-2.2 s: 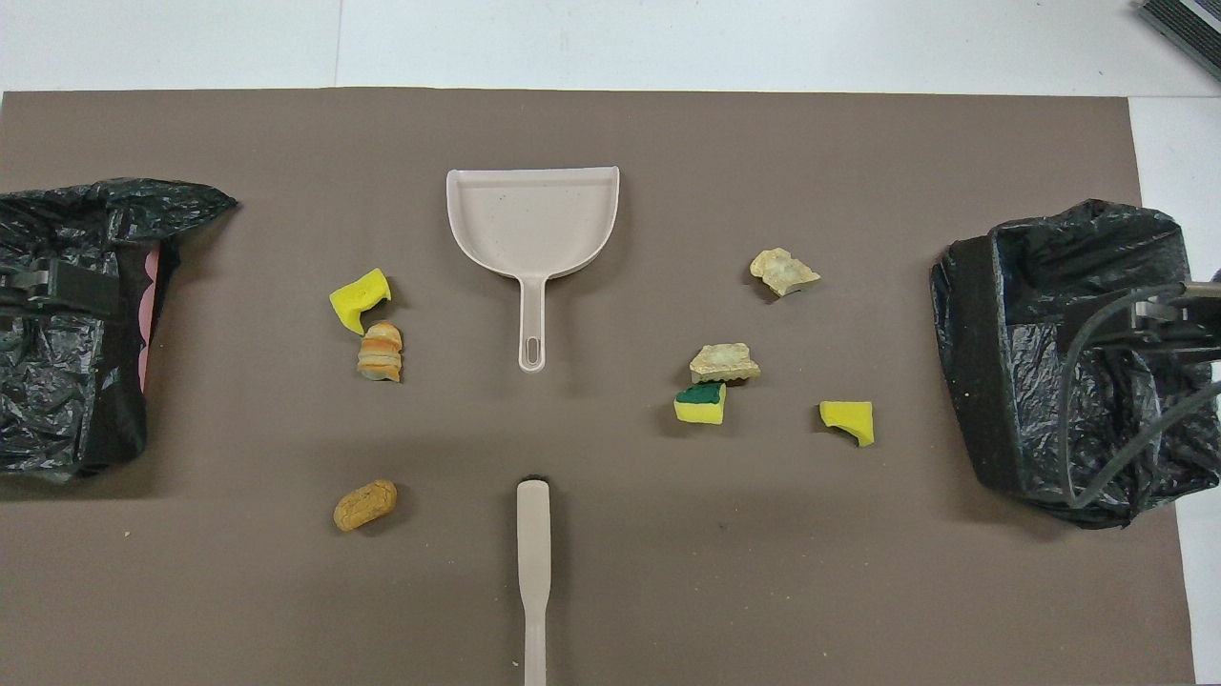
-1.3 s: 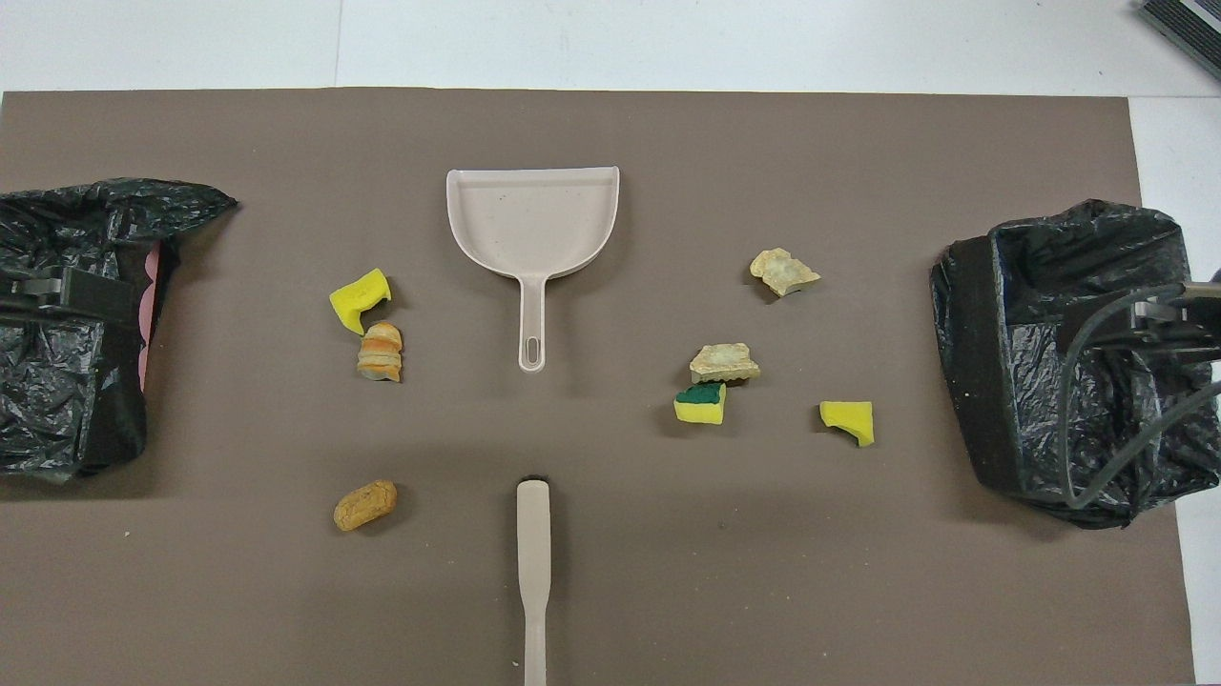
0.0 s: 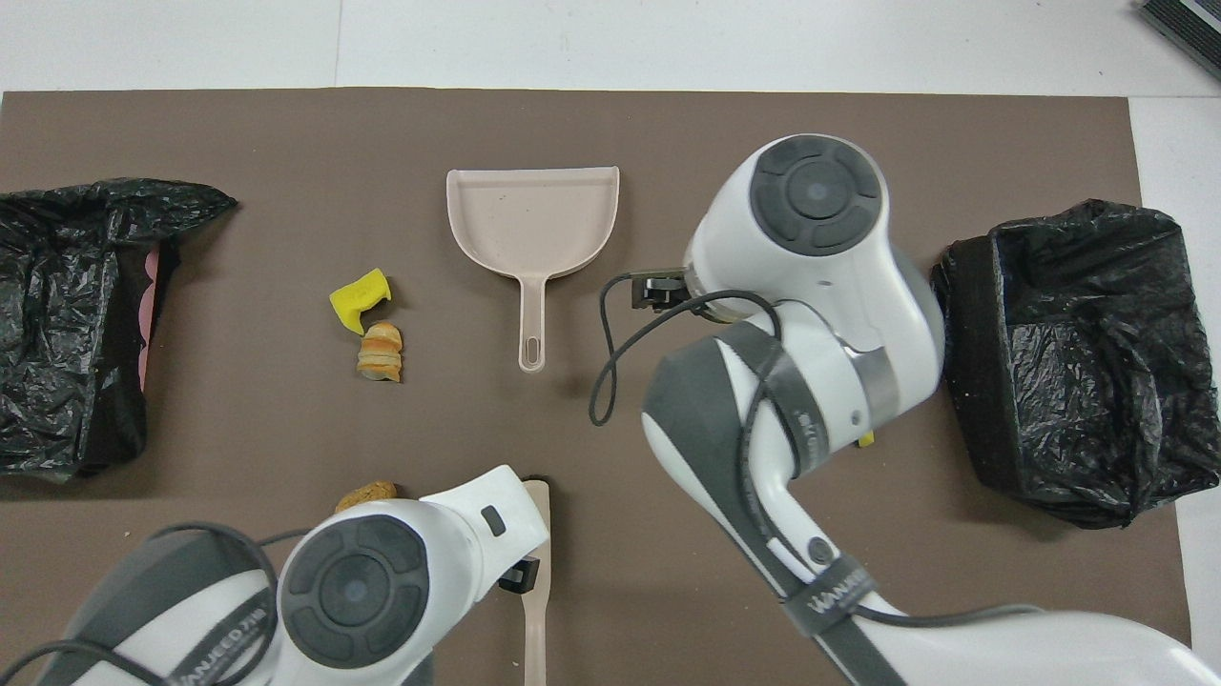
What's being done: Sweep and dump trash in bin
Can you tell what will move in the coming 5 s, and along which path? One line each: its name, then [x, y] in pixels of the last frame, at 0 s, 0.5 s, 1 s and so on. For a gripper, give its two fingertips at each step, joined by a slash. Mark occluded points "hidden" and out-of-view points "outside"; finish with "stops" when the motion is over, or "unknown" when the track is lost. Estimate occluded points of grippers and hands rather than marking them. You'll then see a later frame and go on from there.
beige dustpan: [532, 236] [532, 236] [532, 236] [532, 236] [526, 236] [535, 227] [530, 200] [532, 250] [545, 326] [549, 376] [539, 391]
beige hand brush: [534, 575] [534, 575] [534, 575] [534, 575] [532, 575] [507, 575] [416, 560] [368, 572] [362, 583] [388, 548] [430, 504]
brown nugget: [364, 505] [364, 505] [364, 505] [364, 505] [364, 505] [364, 505] hidden hidden [374, 498] [405, 479] [465, 455]
robot's left gripper: [510, 562]/[427, 543] [563, 619]/[488, 605] [554, 623]/[495, 615] [546, 623]/[506, 619] [538, 631]/[514, 629] [508, 627]/[487, 628] [419, 579]/[397, 586] [379, 590]/[360, 605] [394, 597]/[376, 612] [420, 550]/[402, 562] [444, 525]/[425, 531]
robot's right gripper: [731, 302]/[650, 303] [631, 295]/[557, 301] [575, 316]/[505, 327] [562, 323]/[509, 332] [547, 328]/[523, 332] [569, 311]/[545, 315] [581, 282]/[557, 293] [643, 285]/[631, 308] [662, 312]/[663, 337] [648, 358]/[650, 383] [651, 366]/[653, 391]

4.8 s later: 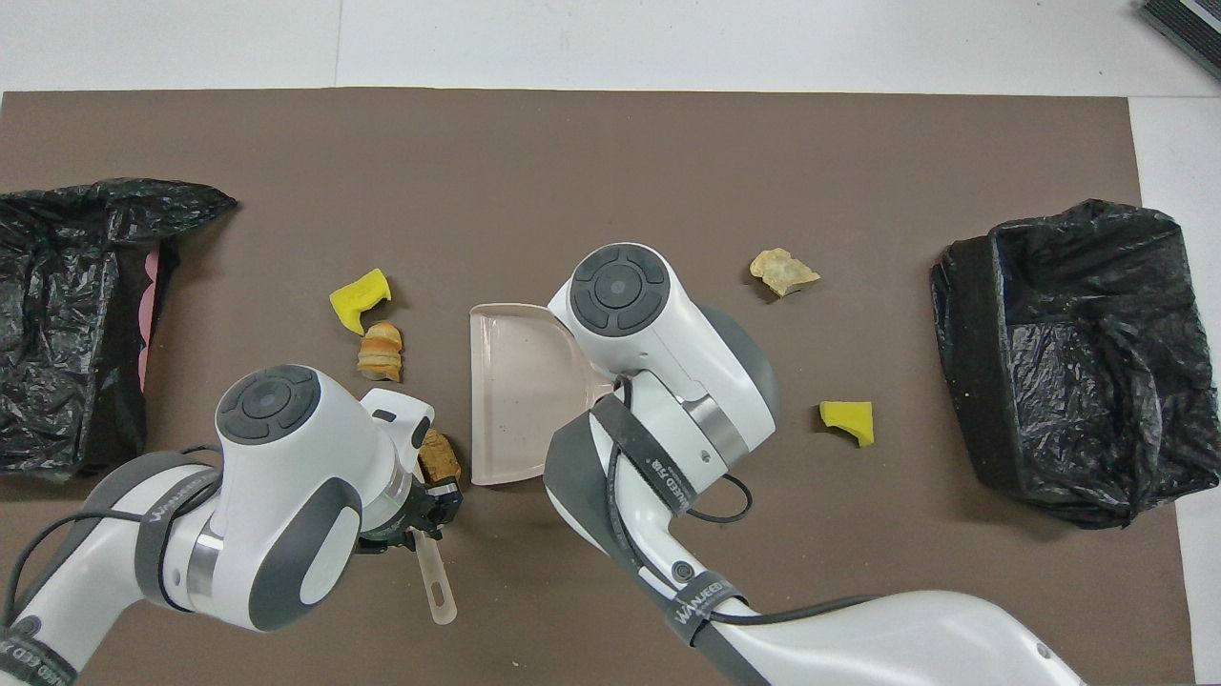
beige dustpan: [538, 391] [543, 391] [544, 391] [545, 402] [544, 404] [544, 406] [548, 402] [578, 372] [693, 334] [899, 298] [1119, 319]
beige hand brush: [412, 513] [471, 484] [480, 474] [303, 379] [305, 352] [404, 412] [473, 449] [448, 430] [449, 446] [534, 511] [549, 553]
notched yellow sponge piece: [359, 299] [359, 299] [359, 299] [359, 299] [377, 304] [448, 323] [511, 337] [527, 310] [650, 266] [867, 231] [1103, 263]
striped bread piece: [382, 351] [382, 351] [382, 351] [382, 351] [393, 358] [457, 389] [548, 409] [577, 380] [688, 347] [884, 317] [1103, 338]
brown nugget: [437, 457] [531, 451] [555, 434] [540, 429] [538, 429] [547, 436] [572, 442] [603, 415] [718, 386] [920, 357] [1136, 379]
robot's left gripper: [435, 528]/[415, 537] [485, 519]/[466, 520] [427, 472]/[407, 473] [294, 416]/[272, 415] [294, 379]/[274, 376] [435, 467]/[416, 464] [490, 488]/[471, 487] [442, 460]/[422, 461] [443, 469]/[423, 470] [554, 553]/[534, 554] [568, 587]/[543, 590]
robot's right gripper: [650, 366]/[651, 391] [657, 364]/[659, 389] [658, 365]/[660, 390] [660, 374]/[663, 399] [656, 373]/[660, 402] [655, 378]/[659, 402] [654, 377]/[658, 401] [694, 338]/[696, 363] [809, 305]/[812, 332] [1073, 283]/[1076, 313] outside

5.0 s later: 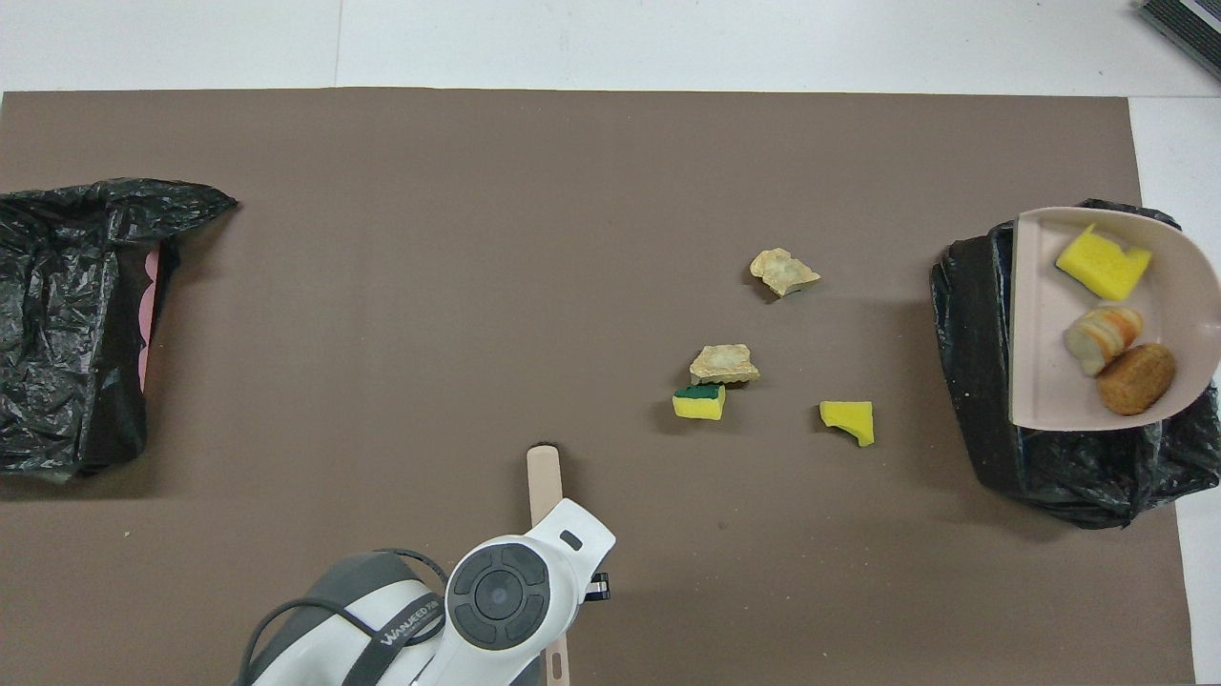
beige dustpan: [1118, 318] [1149, 334] [1173, 366] [1181, 388] [1180, 397] [1161, 398] [1177, 397] [1193, 390] [1026, 310] [845, 247] [680, 217]
notched yellow sponge piece: [1103, 263] [1137, 278] [1159, 316] [1156, 339] [1151, 347] [1122, 349] hidden hidden hidden hidden [1095, 368]
striped bread piece: [1103, 337] [1136, 352] [1136, 382] [1042, 400] [1042, 403] [1044, 404] hidden [1044, 404] hidden hidden [1044, 404]
brown nugget: [1135, 379] [1169, 392] [1158, 426] [1048, 443] [1061, 446] [1061, 448] hidden [1063, 450] hidden hidden [1063, 450]
robot's left gripper: [568, 588]/[543, 591] [558, 508]/[484, 529] [519, 453]/[442, 480] [420, 401]/[340, 412] [229, 350]/[144, 340] [143, 346]/[36, 355] [134, 345]/[28, 359] stops
robot's right gripper: outside outside outside outside outside outside outside outside [1178, 358]/[1159, 388] [941, 334]/[914, 353] [722, 313]/[693, 319]

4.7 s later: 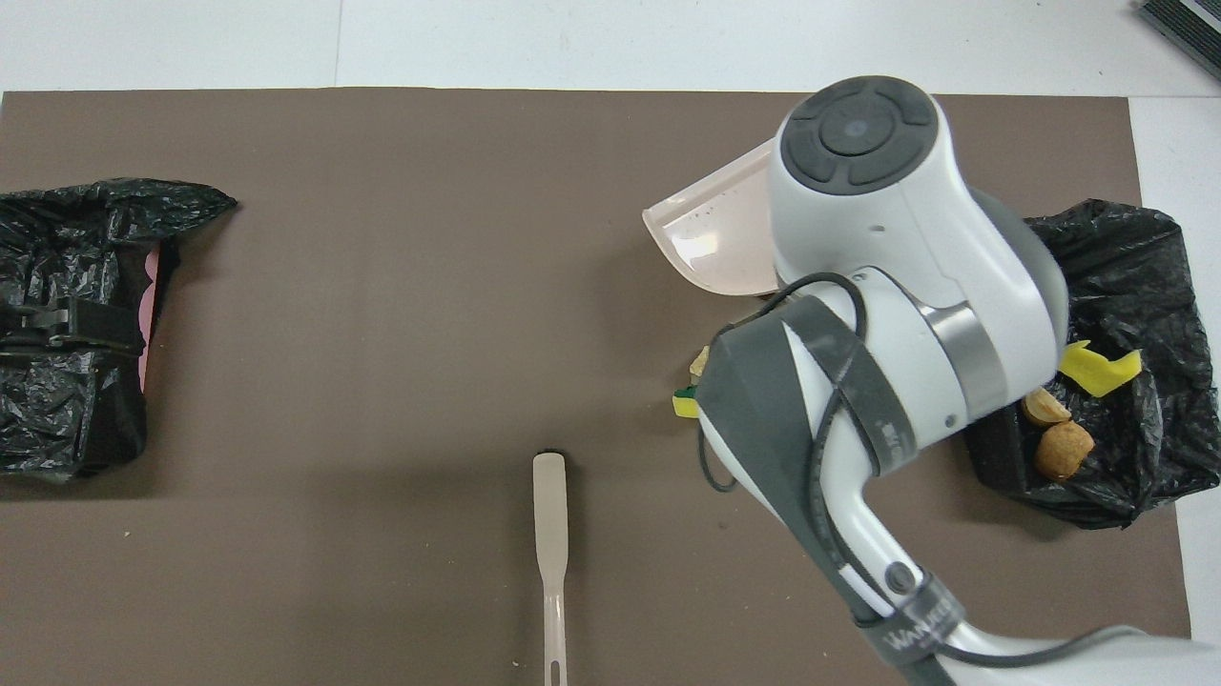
beige dustpan: [748, 229] [633, 210] [565, 238] [539, 260] stops
beige hand brush: [551, 556] [551, 556] [551, 556] [551, 556] [551, 556] hidden [551, 556] [551, 556] [549, 556] [598, 541] [659, 521]
robot's left gripper: [130, 343]/[24, 357] [130, 343]/[24, 357] [130, 343]/[24, 357] [130, 343]/[24, 357] [130, 343]/[24, 357] [131, 342]/[24, 355] [207, 332]/[102, 335] [312, 316]/[220, 310] [460, 296]/[382, 295] [559, 316]/[486, 324] [560, 338]/[490, 347]
robot's right gripper: [839, 325]/[810, 338] [645, 325]/[619, 329] [557, 344]/[533, 344] [549, 350]/[517, 351] [583, 332]/[509, 329] [583, 456]/[502, 458] [596, 580]/[520, 584] [587, 639]/[520, 645] [563, 647]/[542, 649] [571, 643]/[548, 642] [703, 613]/[679, 609]

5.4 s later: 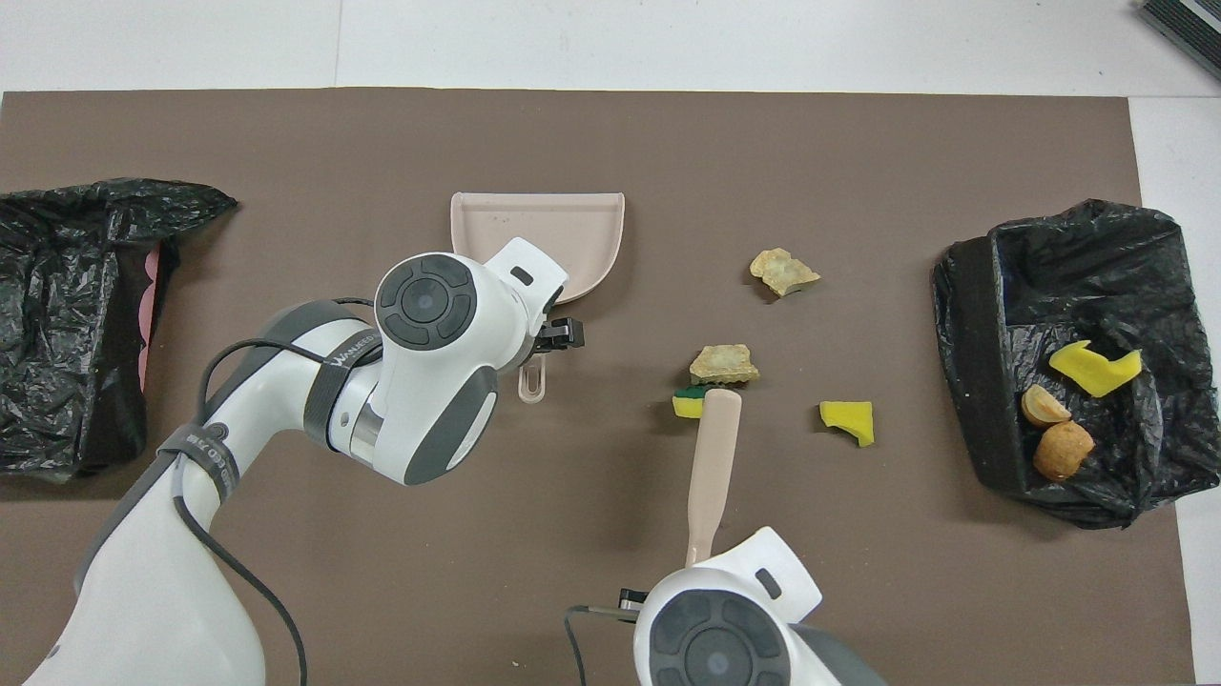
beige dustpan: [536, 263] [538, 278] [557, 320] [567, 368] [595, 389] [601, 387] [595, 373] [588, 361] stops
beige hand brush: [706, 505] [898, 444] [914, 474] [848, 459] [747, 444] [657, 453] [705, 392] [801, 311] [828, 292] [736, 337] [673, 366]
bread chunk with orange crust: [782, 271] [782, 271] [782, 271] [782, 271] [782, 271] [782, 271] [782, 271] [782, 271] [770, 272] [693, 299] [628, 322]
pale bread chunk: [723, 362] [723, 362] [723, 362] [723, 362] [695, 360] [598, 373] [579, 353] [569, 341] stops
green and yellow sponge piece: [700, 402] [700, 402] [700, 402] [700, 402] [678, 400] [599, 410] [586, 399] [578, 389] stops
small yellow sponge piece: [849, 419] [849, 419] [849, 419] [808, 421] [707, 438] [623, 444] [613, 430] [608, 419] stops
robot's left gripper: [543, 350]/[506, 351] [506, 350]/[483, 344] [467, 380]/[454, 361] [454, 380]/[452, 356] [487, 403]/[485, 379] [496, 406]/[493, 382] [493, 396]/[490, 372] [476, 385]/[472, 362] stops
robot's right gripper: [829, 540]/[804, 537] [936, 530]/[911, 528] [932, 562]/[908, 560] [863, 539]/[841, 538] [761, 523]/[740, 523] [679, 548]/[657, 552] [720, 476]/[698, 480] [844, 362]/[823, 368] [889, 354]/[869, 358] [769, 407]/[750, 413] [712, 442]/[693, 449]

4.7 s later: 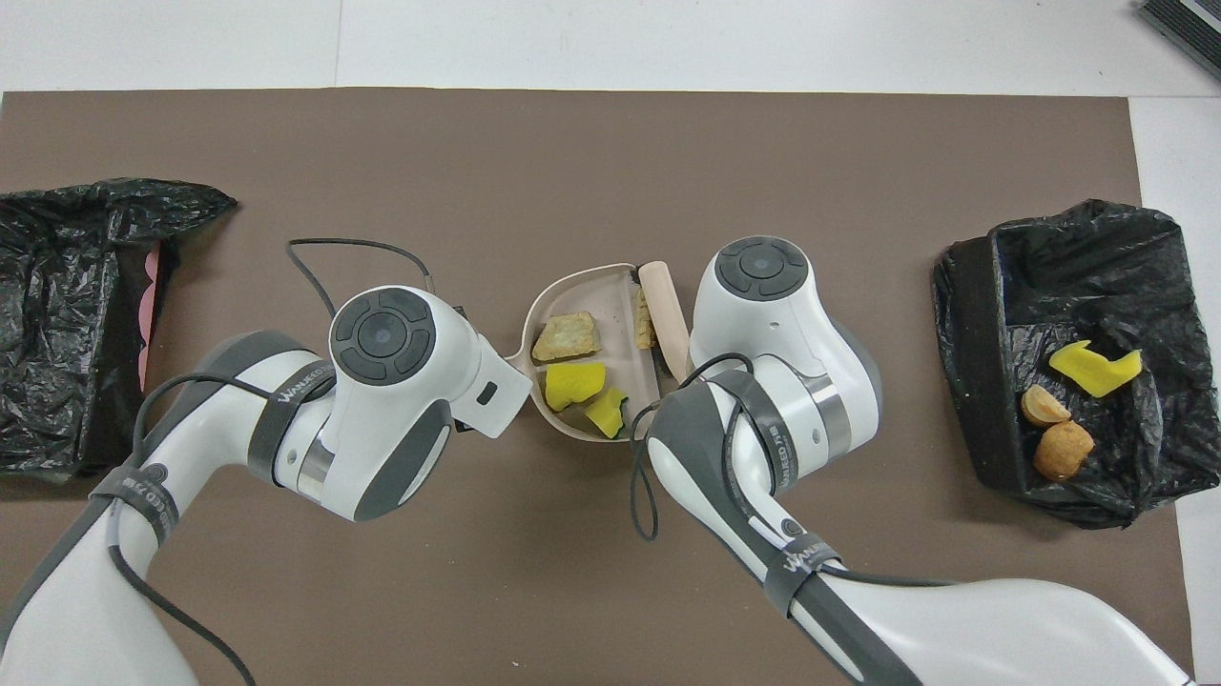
beige dustpan: [586, 354] [586, 354] [580, 352] [570, 347] [545, 316] [482, 246] [405, 181] [304, 166] [182, 201] [72, 260] [13, 317]
beige hand brush: [683, 360] [666, 370] [691, 383] [715, 403] [688, 456] [632, 511] [603, 549] [592, 570] [604, 573] stops
bread chunk with orange crust: [645, 318] [616, 324] [612, 322] [605, 316] [578, 282] [513, 207] [428, 135] [317, 122] [205, 159] [94, 220] [31, 281]
pale bread chunk: [567, 337] [567, 337] [560, 334] [551, 328] [524, 298] [459, 232] [381, 173] [279, 168] [159, 201] [46, 251] hidden
green and yellow sponge piece: [574, 383] [574, 383] [568, 381] [559, 375] [533, 343] [473, 279] [407, 213] [313, 199] [190, 236] [65, 295] hidden
small yellow sponge piece: [605, 412] [605, 412] [599, 410] [589, 404] [566, 373] [507, 306] [442, 236] [350, 212] [225, 256] [94, 324] hidden
robot's left gripper: [476, 383]/[472, 359] [476, 382]/[472, 359] [477, 382]/[473, 359] [456, 370]/[453, 347] [437, 350]/[434, 327] [363, 287]/[357, 263] [306, 264]/[292, 244] [222, 264]/[203, 248] [69, 295]/[52, 276] outside outside
robot's right gripper: [723, 432]/[705, 439] [710, 449]/[691, 456] [705, 468]/[684, 475] [741, 502]/[719, 504] [715, 557]/[692, 559] [643, 618]/[620, 619] [618, 646]/[596, 647] [611, 669]/[590, 670] [630, 672]/[609, 674] [639, 663]/[604, 664] [699, 519]/[624, 507]

